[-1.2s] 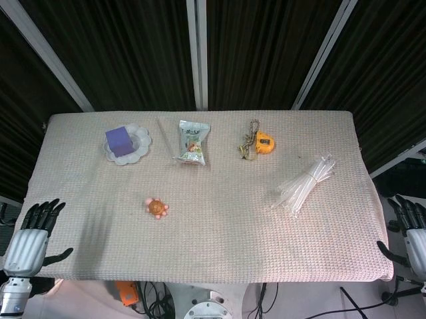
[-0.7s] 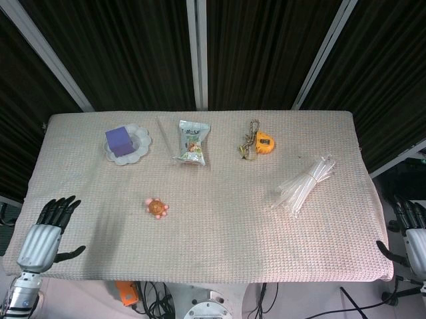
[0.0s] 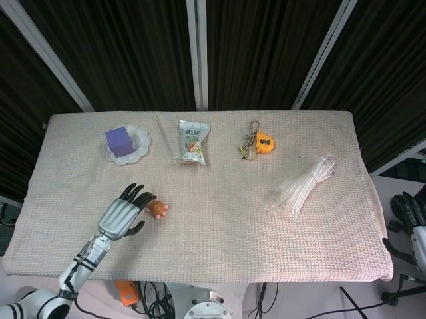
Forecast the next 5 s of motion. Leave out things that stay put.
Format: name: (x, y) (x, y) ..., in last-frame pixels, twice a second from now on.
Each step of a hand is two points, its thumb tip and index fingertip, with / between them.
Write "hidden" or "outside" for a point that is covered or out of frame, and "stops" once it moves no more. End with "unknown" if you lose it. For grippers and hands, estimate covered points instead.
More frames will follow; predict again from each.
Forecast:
left robot hand: (144, 222)/(156, 197) (151, 219)/(164, 197) (156, 217)/(164, 202) (157, 218)/(163, 204) (156, 219)/(164, 202) (151, 215)/(162, 199) (152, 213)/(156, 201) (150, 219)/(160, 199) (146, 217)/(154, 200) (150, 216)/(154, 203) (148, 220)/(158, 193)

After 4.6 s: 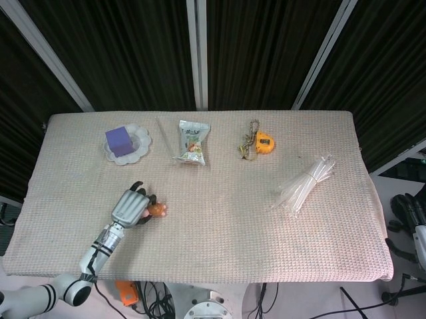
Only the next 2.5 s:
left robot hand: (150, 216)/(154, 203) (148, 221)/(159, 190) (151, 215)/(159, 198) (154, 212)/(156, 201) (152, 212)/(153, 204) (120, 215)/(125, 185)

